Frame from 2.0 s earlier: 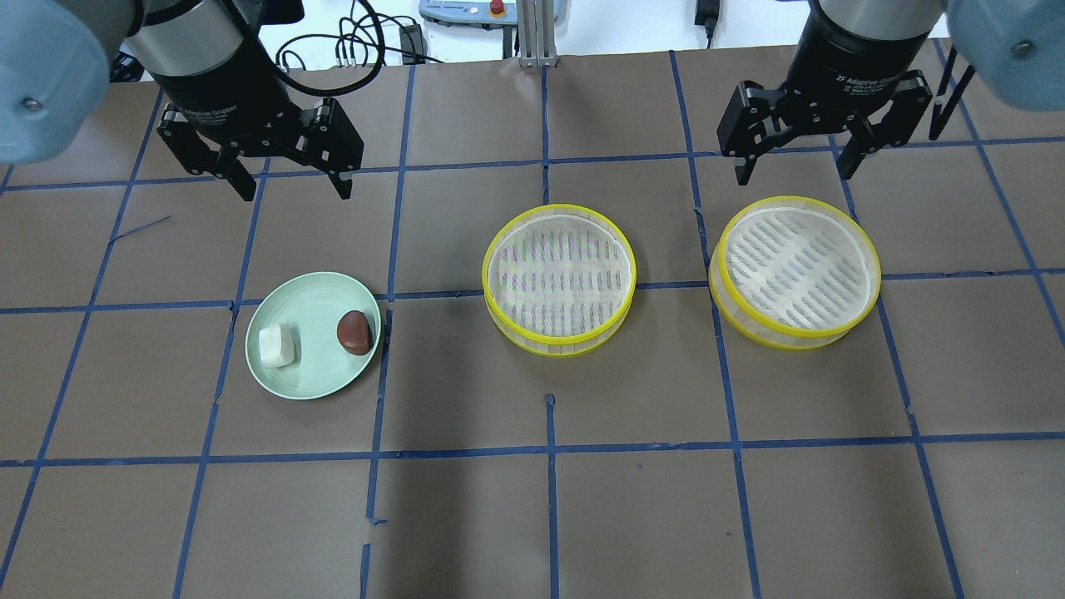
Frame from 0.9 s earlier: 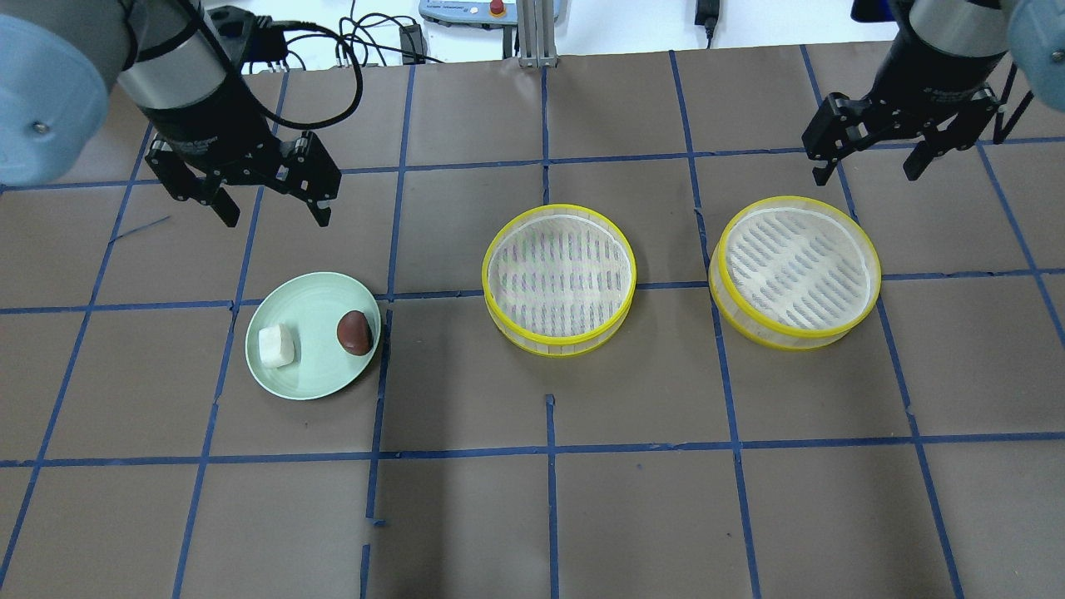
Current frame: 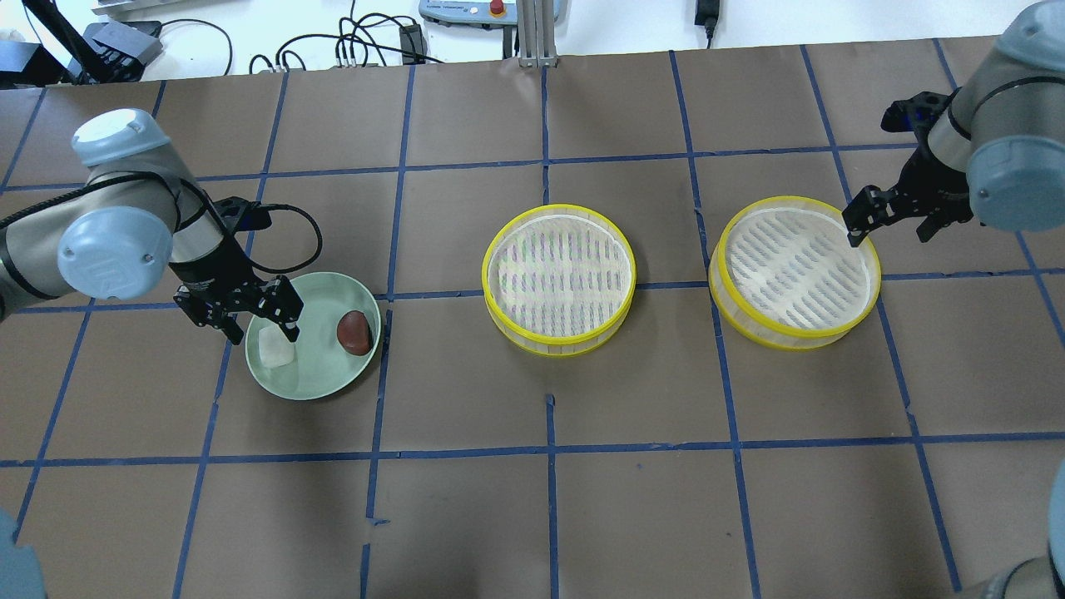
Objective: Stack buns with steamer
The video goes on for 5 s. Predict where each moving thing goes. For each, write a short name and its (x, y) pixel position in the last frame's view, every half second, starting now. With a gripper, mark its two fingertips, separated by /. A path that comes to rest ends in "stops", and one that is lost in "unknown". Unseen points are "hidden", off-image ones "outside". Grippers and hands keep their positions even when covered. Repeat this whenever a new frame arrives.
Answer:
white bun: (276, 346) (275, 343) (268, 323) (372, 297) (478, 270) (564, 263) (583, 270) (576, 263) hidden hidden hidden
yellow steamer basket: (795, 271) (795, 271) (795, 271) (804, 263) (812, 255) (814, 242) (788, 223) (713, 211) (617, 223) (571, 247) (560, 255)
robot's left gripper: (241, 339)/(295, 336) (259, 355)/(303, 352) (275, 336)/(282, 335) (378, 290)/(382, 288) (525, 262)/(530, 258) (527, 270)/(558, 241) (516, 272)/(560, 231) (424, 280)/(480, 262) (314, 312)/(374, 320) (313, 337)/(364, 345) (324, 337)/(370, 342)
robot's right gripper: (854, 240)/(918, 237) (837, 272)/(894, 268) (849, 274)/(881, 272) (868, 272)/(880, 272) (878, 260)/(883, 260) (894, 236)/(900, 235) (878, 220)/(884, 220) (790, 214)/(796, 215) (672, 242)/(678, 243) (638, 265)/(644, 267) (639, 268)/(644, 269)

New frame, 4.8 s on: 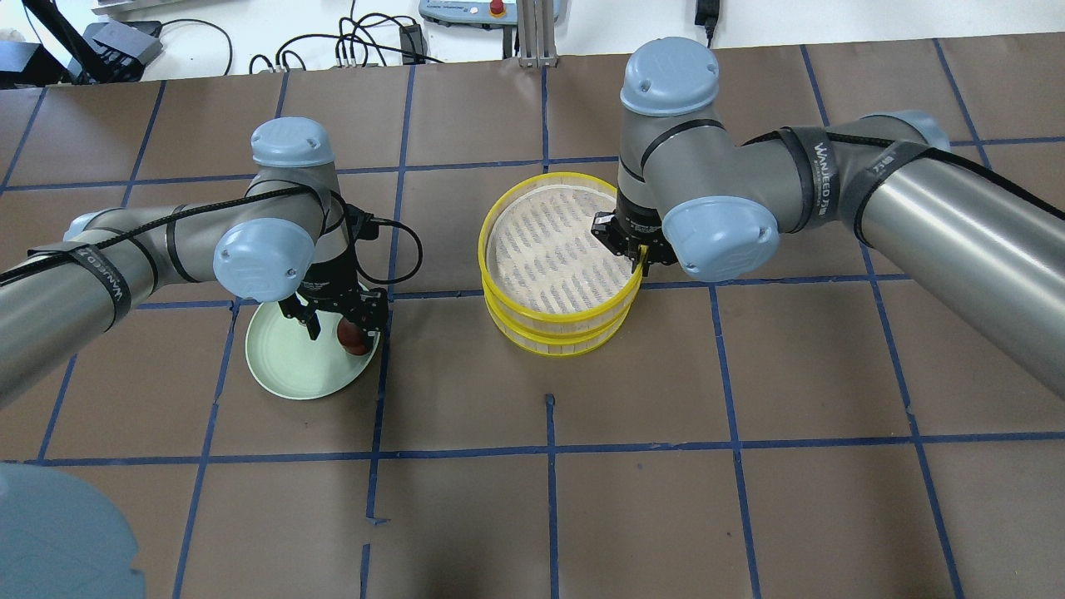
brown bun: (353, 331) (353, 331) (353, 331) (353, 331) (354, 320) (397, 270) (484, 235) (531, 225) (539, 233) stops
robot's left gripper: (320, 337)/(368, 344) (325, 337)/(371, 341) (328, 338)/(370, 340) (337, 341)/(361, 342) (341, 327)/(346, 327) (390, 278)/(394, 276) (482, 233)/(485, 230) (522, 234)/(531, 223) (491, 243)/(533, 194) (396, 227)/(461, 189) (290, 221)/(378, 203)
robot's right gripper: (638, 268)/(644, 269) (637, 266)/(643, 268) (631, 270)/(637, 271) (631, 271)/(637, 273) (634, 271)/(640, 272) (623, 259)/(659, 267) (698, 200)/(757, 207) (749, 198)/(821, 202) (752, 202)/(827, 201) (743, 192)/(838, 187) (744, 186)/(839, 180)

